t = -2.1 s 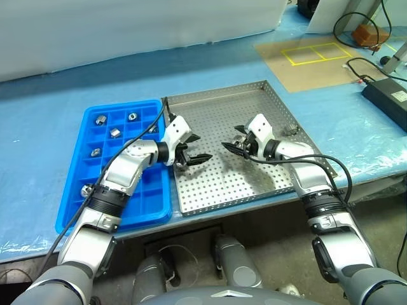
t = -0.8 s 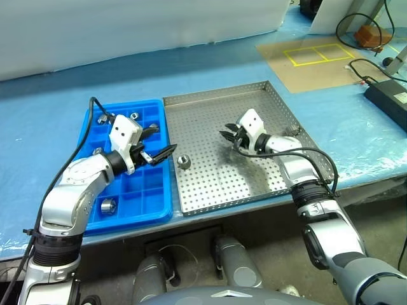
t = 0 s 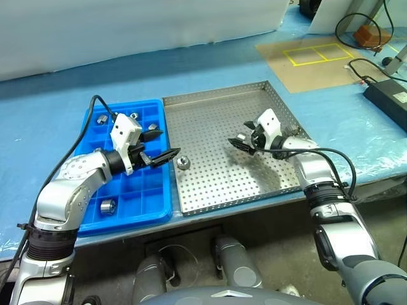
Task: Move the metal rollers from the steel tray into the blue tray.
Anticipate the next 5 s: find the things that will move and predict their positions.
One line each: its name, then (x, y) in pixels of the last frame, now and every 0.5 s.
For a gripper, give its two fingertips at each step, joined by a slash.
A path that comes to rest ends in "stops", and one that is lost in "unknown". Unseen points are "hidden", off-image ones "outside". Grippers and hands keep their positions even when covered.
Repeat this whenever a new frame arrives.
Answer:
metal roller: (241, 138) (243, 136) (234, 135) (185, 123) (153, 128) (156, 139) (162, 151) (161, 160) (160, 168) (149, 172) (149, 172)
metal roller: (183, 163) (184, 162) (181, 163) (187, 161) (206, 161) (212, 162) (209, 162) (209, 162) (209, 161) (198, 161) (197, 162)
left gripper: (163, 132)/(181, 149) (165, 131)/(182, 148) (161, 144)/(177, 163) (119, 146)/(141, 165) (88, 153)/(117, 167) (90, 151)/(120, 164) (102, 142)/(130, 157) (115, 135)/(141, 151) (128, 127)/(151, 145) (173, 131)/(186, 153) (157, 139)/(169, 162)
right gripper: (244, 123)/(228, 139) (243, 130)/(229, 141) (234, 130)/(223, 140) (181, 118)/(172, 131) (149, 122)/(142, 138) (154, 132)/(148, 149) (164, 137)/(157, 154) (171, 127)/(166, 144) (177, 117)/(174, 134) (208, 142)/(203, 157) (193, 146)/(186, 160)

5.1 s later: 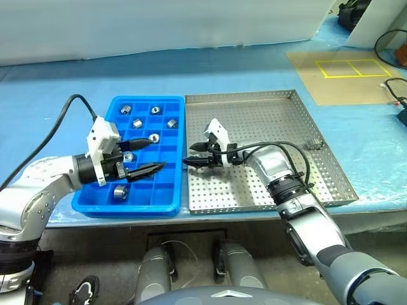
metal roller: (197, 162) (198, 163) (194, 165) (164, 149) (147, 141) (158, 140) (159, 144) (155, 151) stops
left gripper: (153, 141)/(166, 163) (152, 146)/(165, 168) (151, 144)/(164, 168) (126, 147)/(142, 168) (110, 147)/(130, 166) (112, 147)/(133, 166) (118, 147)/(137, 167) (130, 148)/(149, 168) (107, 148)/(128, 167) (76, 154)/(101, 170) (91, 159)/(116, 176)
right gripper: (189, 147)/(182, 161) (198, 154)/(193, 169) (194, 158)/(188, 172) (165, 142)/(158, 156) (149, 135)/(140, 150) (161, 134)/(153, 148) (167, 128)/(160, 144) (175, 111)/(168, 131) (157, 131)/(149, 149) (141, 146)/(134, 159) (145, 156)/(150, 168)

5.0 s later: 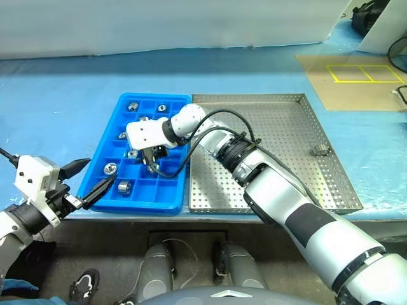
metal roller: (155, 151) (156, 151) (156, 150) (156, 150) (158, 149) (158, 149) (158, 149) (158, 151) (155, 153) (152, 155) (149, 156)
left gripper: (91, 159)/(116, 176) (99, 158)/(124, 174) (109, 154)/(134, 171) (112, 158)/(136, 173) (113, 159)/(137, 174) (114, 160)/(138, 174) (115, 160)/(139, 175) (116, 161)/(140, 177) (117, 161)/(141, 177) stops
right gripper: (145, 156)/(150, 168) (147, 144)/(155, 153) (149, 136)/(155, 149) (149, 137)/(153, 153) (150, 139)/(155, 154) (147, 139)/(151, 159) (148, 144)/(151, 160) (149, 146)/(151, 161) (147, 141)/(148, 155) (145, 136)/(144, 150) (144, 134)/(143, 149)

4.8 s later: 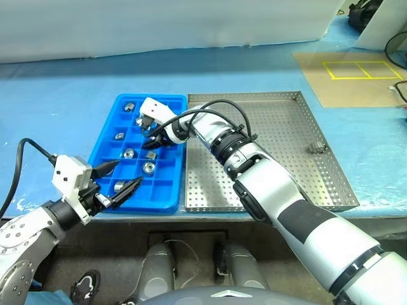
left gripper: (120, 161)/(142, 177) (121, 161)/(144, 178) (122, 162)/(145, 178) (123, 163)/(146, 178) (123, 165)/(146, 180) (124, 167)/(148, 181) stops
right gripper: (144, 133)/(142, 147) (144, 134)/(142, 150) (143, 134)/(141, 153) (142, 135)/(141, 155) (142, 138)/(141, 157) (142, 140)/(143, 158) (141, 142)/(148, 160) (140, 142)/(146, 159) (139, 142)/(141, 158) (141, 146)/(143, 158) (141, 149)/(143, 159)

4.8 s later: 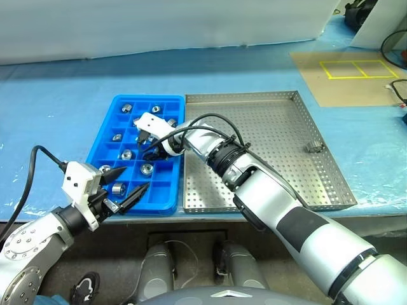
left gripper: (127, 167)/(149, 182) (127, 167)/(150, 183) (127, 168)/(150, 184) (129, 167)/(151, 183) (130, 167)/(153, 183) (130, 166)/(153, 182) (127, 163)/(152, 179) (132, 168)/(155, 184) (132, 168)/(155, 185) (133, 147)/(157, 159) (134, 125)/(160, 133)
right gripper: (141, 147)/(143, 158) (140, 152)/(143, 161) (139, 156)/(144, 163) (140, 161)/(141, 169) (140, 167)/(137, 175) (138, 166)/(134, 175) (130, 154)/(125, 160) (136, 148)/(131, 154) (142, 154)/(141, 161) (173, 140)/(171, 144) (204, 126)/(200, 127)

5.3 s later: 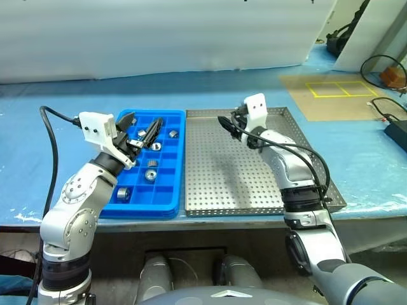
metal roller: (151, 175) (152, 176) (153, 175) (151, 175) (148, 175) (145, 176) (145, 176) (139, 179) (139, 179) (136, 181) (132, 183)
metal roller: (153, 163) (153, 165) (155, 165) (153, 164) (150, 164) (147, 164) (146, 164) (140, 166) (140, 167) (137, 168) hidden
left gripper: (134, 112)/(161, 118) (135, 114)/(160, 117) (137, 118)/(161, 119) (135, 115)/(159, 117) (134, 113)/(159, 115) (106, 102)/(137, 107) (124, 99)/(151, 100) (138, 101)/(163, 102) (144, 105)/(168, 106) (146, 106)/(171, 108) (148, 109)/(171, 111)
right gripper: (222, 117)/(218, 117) (229, 116)/(225, 116) (226, 113)/(222, 112) (231, 115)/(228, 115) (230, 114)/(226, 114) (259, 113)/(255, 113) (282, 120)/(276, 122) (302, 129)/(295, 131) (303, 127)/(291, 130) (299, 128)/(285, 134) (293, 130)/(279, 135)

